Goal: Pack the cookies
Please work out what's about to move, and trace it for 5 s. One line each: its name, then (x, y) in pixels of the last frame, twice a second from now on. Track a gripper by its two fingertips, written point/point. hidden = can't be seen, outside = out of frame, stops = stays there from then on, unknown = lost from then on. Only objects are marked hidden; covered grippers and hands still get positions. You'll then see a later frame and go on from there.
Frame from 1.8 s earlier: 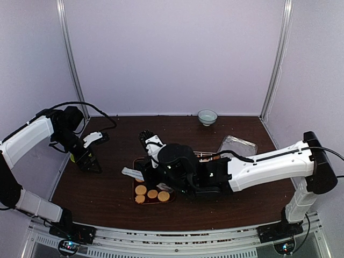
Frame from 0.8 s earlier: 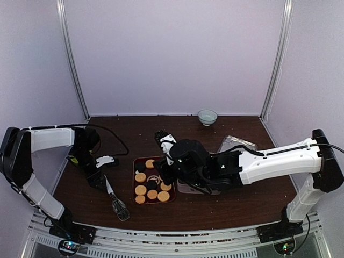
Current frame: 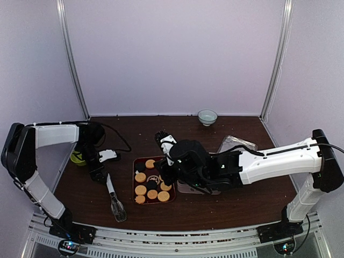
white-handled metal tongs: (115, 198) (114, 200) (113, 199) (113, 198) (114, 196) (115, 195) (115, 195) (115, 196) (114, 195) (110, 173) (120, 134)
robot's left gripper: (100, 168)/(105, 183) (111, 168)/(116, 182) (93, 170)/(99, 184) (88, 172)/(95, 187) (85, 172)/(92, 186) (90, 174)/(96, 187) (91, 175)/(97, 188) (90, 174)/(96, 188) (89, 174)/(96, 188) (85, 146)/(94, 160) (86, 132)/(95, 143)
robot's right gripper: (155, 164)/(163, 160) (154, 165)/(164, 159) (103, 186)/(116, 173) (108, 206)/(120, 195) (112, 206)/(124, 197) (122, 196)/(129, 192) (118, 199)/(124, 196) (117, 203)/(124, 201) (120, 201)/(121, 201) (115, 187)/(115, 187) (124, 143)/(125, 142)

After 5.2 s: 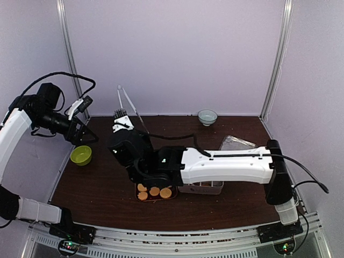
white-handled metal tongs: (131, 114) (123, 109) (119, 113) (117, 112) (117, 112) (114, 109) (111, 112) (113, 128) (115, 140) (114, 142) (114, 144)
robot's left gripper: (90, 132)/(98, 139) (103, 119)/(105, 118) (111, 122)/(111, 121) (115, 124)/(115, 123) (116, 121)/(116, 121) (118, 119)/(118, 119) (112, 111)/(112, 111) (117, 143)/(117, 143) (117, 148)/(117, 148) stops
robot's right gripper: (129, 134)/(129, 134) (123, 132)/(123, 132) (120, 135)/(120, 135) (118, 133)/(118, 133) (118, 135)/(118, 135) (105, 150)/(118, 136) (115, 169)/(135, 144) (119, 159)/(131, 147) (107, 150)/(114, 146) (113, 149)/(120, 146) (111, 138)/(113, 137)

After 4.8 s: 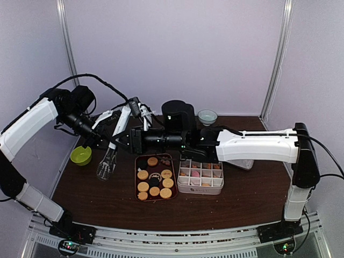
white-handled metal tongs: (114, 144) (114, 146) (117, 137) (119, 135) (124, 132) (133, 128) (138, 126) (142, 130) (148, 134) (151, 142) (148, 155)
robot's left gripper: (116, 150)/(116, 150) (116, 146)/(114, 156) (116, 156)/(113, 163) (114, 160)/(114, 160) (115, 157)/(115, 157) (125, 146)/(125, 146) (128, 147)/(128, 147) (126, 153)/(126, 153) (128, 148)/(124, 153) (115, 139)/(116, 147) (98, 139)/(105, 148)
robot's right gripper: (111, 140)/(116, 139) (113, 138)/(113, 138) (117, 127)/(118, 127) (118, 125)/(118, 124) (124, 131)/(131, 127) (147, 119)/(157, 118) (143, 118)/(146, 120) (137, 120)/(139, 121) (142, 124)/(144, 124) (153, 130)/(158, 128) (141, 152)/(148, 147)

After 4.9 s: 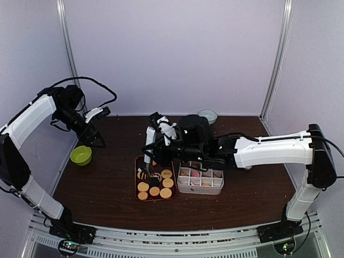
white-handled metal tongs: (148, 154) (147, 164) (150, 169) (152, 174) (156, 177) (155, 177) (151, 175) (147, 177) (149, 175) (154, 166) (183, 151)
round golden cookie: (154, 191) (154, 191) (154, 191) (154, 191) (154, 191) (154, 191) (154, 191) (153, 193) (155, 192) (158, 184) (182, 171)
robot's left gripper: (99, 138)/(105, 147) (98, 143)/(104, 152) stops
robot's right gripper: (143, 149)/(150, 144) (141, 159)/(148, 153) (144, 165)/(152, 159) (146, 168)/(154, 162) (149, 174)/(157, 167) (150, 174)/(159, 168) (143, 172)/(151, 166) (139, 172)/(147, 166) (143, 168)/(149, 163) (145, 159)/(152, 154) (185, 138)/(192, 134)

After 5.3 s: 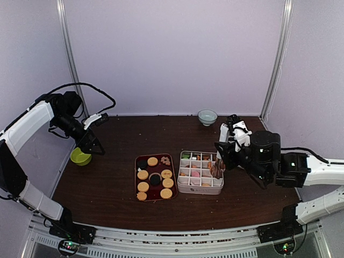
white-handled metal tongs: (220, 152) (223, 160) (219, 161) (219, 161) (219, 153) (214, 153) (218, 155) (213, 152) (202, 151) (154, 149) (152, 171)
round golden cookie: (217, 171) (221, 179) (218, 181) (216, 179) (217, 181) (217, 181) (217, 181) (217, 182) stops
robot's left gripper: (99, 144)/(104, 153) (99, 145)/(105, 154) (99, 145)/(105, 154) (99, 144)/(105, 154) (99, 144)/(105, 154) (99, 144)/(105, 154) (99, 145)/(105, 154) (99, 145)/(104, 154) (99, 145)/(104, 155) (95, 148)/(101, 158) (95, 149)/(101, 160)
robot's right gripper: (215, 144)/(223, 140) (219, 152)/(226, 149) (215, 153)/(223, 150) (214, 154)/(223, 149) (215, 144)/(222, 141) (209, 145)/(215, 143) (217, 149)/(222, 147) (208, 143)/(213, 141) (202, 142)/(207, 140) (145, 134)/(149, 133) (146, 158)/(155, 156)

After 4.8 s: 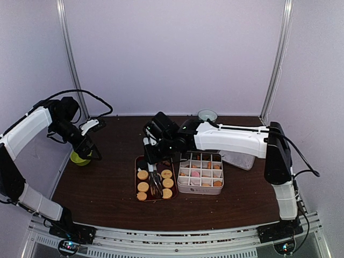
round golden cookie: (218, 184) (218, 184) (218, 184) (218, 184) (218, 184) (217, 188) (216, 197) stops
pink tin with white dividers: (200, 173) (200, 173) (200, 173) (200, 173) (200, 173) (200, 175) (202, 182) stops
tin lid with bunny picture: (238, 153) (238, 153) (238, 153) (238, 153) (238, 153) (240, 154) (244, 155) (244, 156) (245, 150) (208, 120) (175, 94)
robot's left gripper: (95, 148)/(101, 159) (94, 149)/(101, 160) (93, 148)/(100, 159) (82, 140)/(93, 153) (83, 142)/(94, 155) (83, 141)/(94, 154) (85, 141)/(95, 154) (86, 141)/(95, 153) (88, 140)/(97, 151) (100, 133)/(107, 142) (134, 113)/(132, 117)
robot's right gripper: (146, 158)/(152, 156) (147, 157)/(159, 156) (197, 122)/(209, 123) (212, 137)/(222, 137) (217, 148)/(225, 148) (219, 153)/(226, 153) (225, 162)/(231, 163) (226, 161)/(227, 161) (228, 158)/(228, 158) (211, 109)/(211, 110) (182, 83)/(182, 83)

